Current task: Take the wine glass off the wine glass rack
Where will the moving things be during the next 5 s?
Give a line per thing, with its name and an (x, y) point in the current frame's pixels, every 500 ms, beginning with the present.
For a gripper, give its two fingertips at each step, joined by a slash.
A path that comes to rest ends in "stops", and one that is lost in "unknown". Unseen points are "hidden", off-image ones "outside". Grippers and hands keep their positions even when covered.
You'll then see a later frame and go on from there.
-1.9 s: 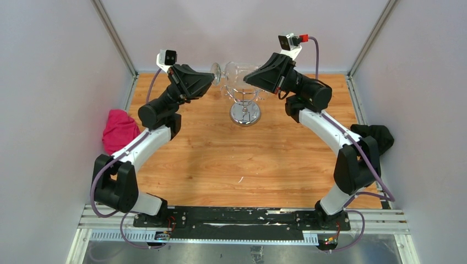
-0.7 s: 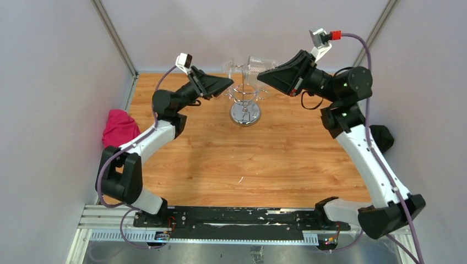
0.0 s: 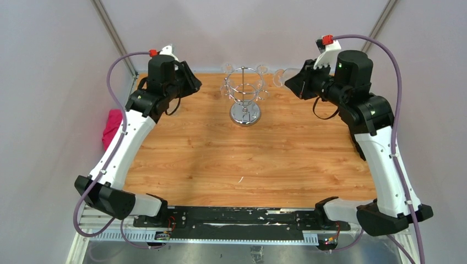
clear wine glass: (289, 77) (308, 86) (319, 95) (319, 99) (319, 103) (321, 105) (320, 109) (320, 111) (322, 113) stops
robot's left gripper: (192, 84)/(200, 82) (178, 87)/(192, 84) (174, 90)/(195, 87) (178, 92)/(200, 89) (180, 92)/(202, 89) (182, 93)/(205, 90) (183, 92)/(206, 89) stops
robot's right gripper: (287, 82)/(289, 81) (315, 83)/(317, 83) (314, 94)/(315, 94) (314, 99)/(315, 99) (314, 102)/(315, 102) (316, 104)/(317, 104) (315, 109)/(316, 109) (315, 111)/(316, 111) (317, 113)/(318, 113) (317, 114)/(321, 115) (320, 109)/(325, 109)

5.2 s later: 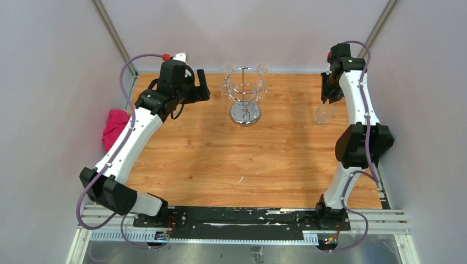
robot's right gripper: (324, 103)/(329, 103) (305, 83)/(309, 85) (282, 68)/(283, 70) (266, 67)/(268, 70) (266, 68)/(268, 71) (266, 66)/(268, 69) (266, 67)/(267, 68) (266, 65)/(266, 65) (265, 66)/(265, 66) (265, 63)/(265, 63) (266, 61)/(266, 62)

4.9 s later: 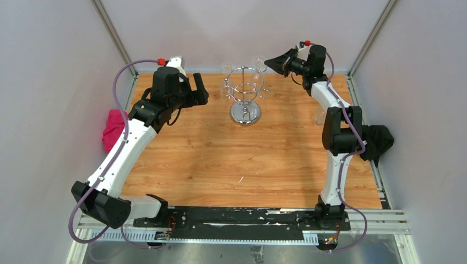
clear wine glass: (258, 74) (263, 72) (270, 70) (283, 72) (292, 77) (296, 84) (291, 77) (278, 72) (266, 70) (249, 67) (243, 66)
robot's left gripper: (185, 96)/(207, 93) (185, 96)/(207, 93) (185, 96)/(207, 93) (185, 96)/(207, 93) (186, 96)/(208, 94) (191, 95)/(212, 92) (201, 91)/(221, 90) (216, 75)/(232, 79) (225, 63)/(223, 69) (224, 68)/(218, 76) (223, 69)/(216, 77)
robot's right gripper: (265, 62)/(265, 63) (272, 59)/(272, 59) (277, 59)/(277, 59) (295, 58)/(295, 58) (300, 65)/(300, 65) (303, 80)/(303, 80) (304, 71)/(304, 71) (294, 65)/(294, 65) (290, 64)/(290, 64) (271, 64)/(271, 64) (274, 64)/(274, 64)

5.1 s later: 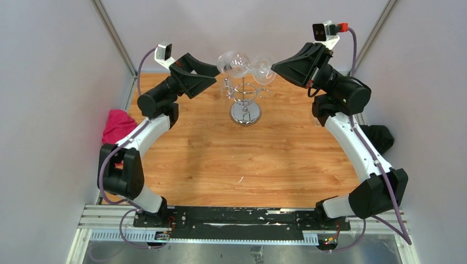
clear wine glass: (243, 66) (237, 71) (223, 81) (216, 86) (213, 85) (206, 80) (175, 58) (160, 79) (163, 104) (169, 124) (169, 125)
robot's left gripper: (223, 68)/(215, 77) (217, 70)/(208, 83) (207, 79)/(198, 94) (201, 89)/(197, 96) (200, 89)/(196, 95) (193, 89)/(191, 95) (174, 65)/(176, 66) (153, 75)/(158, 73) (168, 112)/(172, 111) (170, 119)/(174, 118) (170, 121)/(173, 119)
robot's right gripper: (273, 65)/(273, 65) (268, 68)/(268, 68) (259, 76)/(258, 75) (253, 78)/(253, 78) (254, 76)/(251, 76) (253, 80)/(240, 80) (258, 79)/(246, 81) (272, 75)/(263, 77) (271, 82)/(275, 83) (271, 90)/(277, 92) (272, 90)/(278, 92)

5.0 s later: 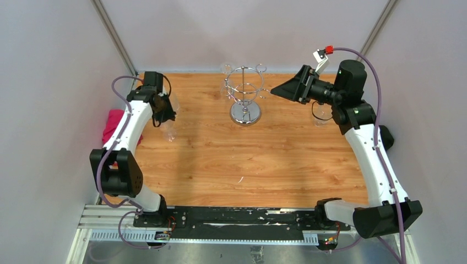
robot's left gripper: (169, 120)/(173, 119) (170, 119)/(174, 117) (171, 118)/(175, 117) (171, 118)/(175, 116) (166, 119)/(176, 116) (165, 115)/(175, 111) (163, 112)/(173, 107) (157, 93)/(169, 88) (196, 70)/(205, 62) (206, 62)/(214, 55) (212, 67)/(220, 60)

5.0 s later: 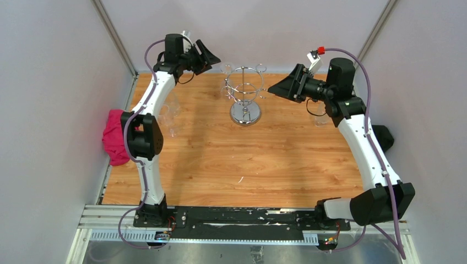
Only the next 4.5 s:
clear wine glass: (227, 82) (227, 82) (227, 82) (226, 82) (226, 83) (225, 84) (222, 83) (218, 81) (219, 78) (219, 77)
robot's left gripper: (211, 67)/(220, 60) (217, 70)/(226, 63) (222, 69)/(227, 66) (225, 66)/(228, 63) (225, 68)/(228, 66) (225, 67)/(227, 66) (220, 65)/(221, 64) (221, 64)/(221, 63) (220, 61)/(221, 60) (217, 59)/(218, 58)

